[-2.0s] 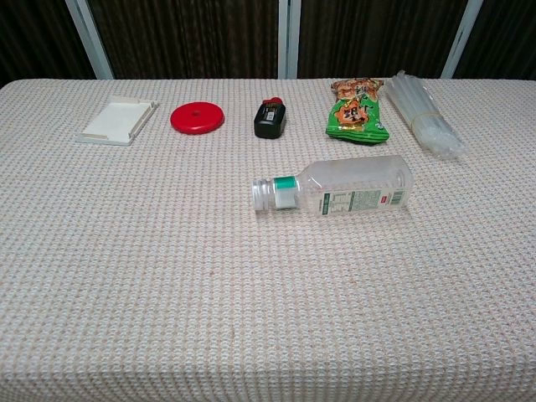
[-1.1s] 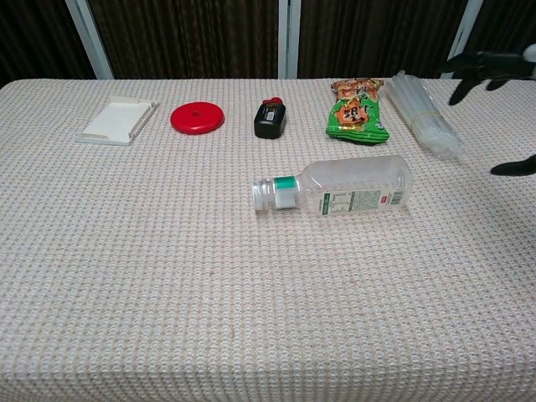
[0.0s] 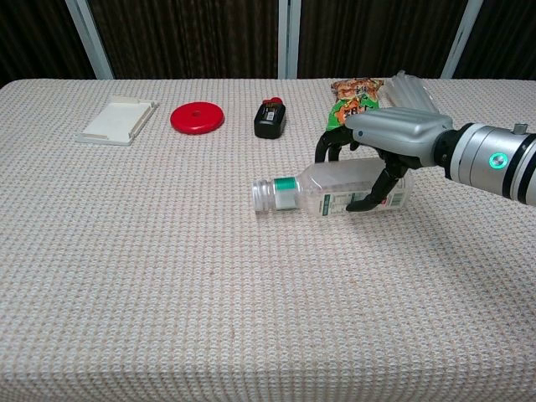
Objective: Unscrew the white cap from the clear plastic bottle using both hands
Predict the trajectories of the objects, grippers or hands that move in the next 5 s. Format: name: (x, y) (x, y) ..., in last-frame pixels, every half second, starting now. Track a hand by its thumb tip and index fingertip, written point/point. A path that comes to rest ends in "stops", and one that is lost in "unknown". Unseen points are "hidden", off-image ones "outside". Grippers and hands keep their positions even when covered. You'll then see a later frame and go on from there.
clear plastic bottle: (338, 187) (322, 160) (250, 118) (226, 116) (222, 116) (218, 119) (214, 119) (214, 114) (209, 124) stops
white bottle cap: (260, 195) (234, 140) (147, 55) (116, 54) (111, 55) (106, 59) (101, 56) (100, 51) (91, 64) (93, 53) (88, 54)
left robot hand: outside outside (7, 90)/(17, 0) (71, 73)/(97, 0) (87, 69)/(114, 0) (85, 70)/(116, 0) (90, 71)/(113, 0) (78, 74)/(109, 0) (84, 64)/(105, 0) (83, 75)/(105, 0) (85, 64)/(100, 0)
right robot hand: (347, 209)/(318, 165) (325, 178)/(307, 129) (261, 142)/(246, 80) (240, 141)/(222, 78) (235, 141)/(217, 79) (231, 144)/(213, 81) (227, 146)/(209, 80) (229, 141)/(211, 75) (224, 151)/(204, 85) (226, 145)/(208, 80) (224, 147)/(204, 81)

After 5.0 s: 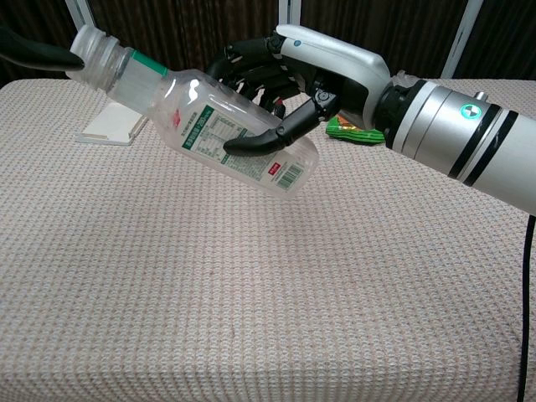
clear plastic bottle: (209, 120) (208, 123) (213, 116) (214, 121) (218, 115) (215, 113) (216, 111) (214, 110) (216, 107) (220, 103) (284, 106)
white bottle cap: (88, 54) (83, 59) (89, 49) (91, 58) (96, 49) (93, 45) (94, 43) (92, 40) (91, 37) (85, 34) (52, 60)
left robot hand: (85, 64)/(100, 0) (82, 67)/(100, 0) (80, 76)/(105, 0) (83, 74)/(105, 0) (75, 87)/(113, 0) (77, 73)/(118, 1) (81, 65)/(120, 8) (84, 62)/(114, 18) (85, 61)/(112, 15) (81, 56)/(108, 11) (48, 80)/(71, 41)
right robot hand: (224, 147)/(204, 81) (223, 152)/(203, 85) (228, 144)/(209, 78) (229, 150)/(209, 83) (234, 143)/(215, 76) (231, 142)/(213, 74) (232, 140)/(214, 73) (231, 139)/(213, 71) (233, 135)/(215, 68) (236, 131)/(219, 64) (297, 129)/(275, 68)

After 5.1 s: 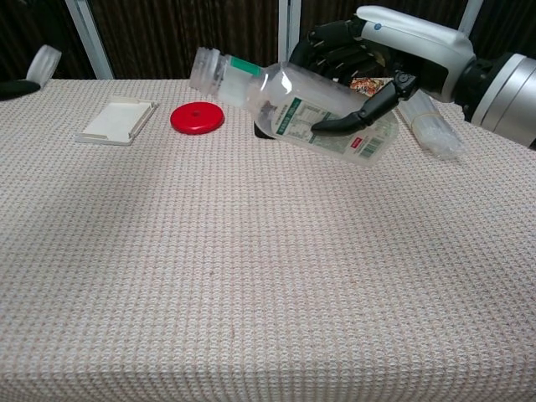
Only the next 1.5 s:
clear plastic bottle: (300, 107) (348, 139) (338, 182) (338, 180)
white bottle cap: (44, 66) (89, 185) (106, 212) (106, 212)
left robot hand: (40, 86)/(62, 49) (78, 196)/(106, 171) (35, 166)/(65, 74) outside
right robot hand: (312, 129)/(289, 70) (353, 157)/(330, 108) (351, 198)/(317, 149) (461, 146)/(437, 52)

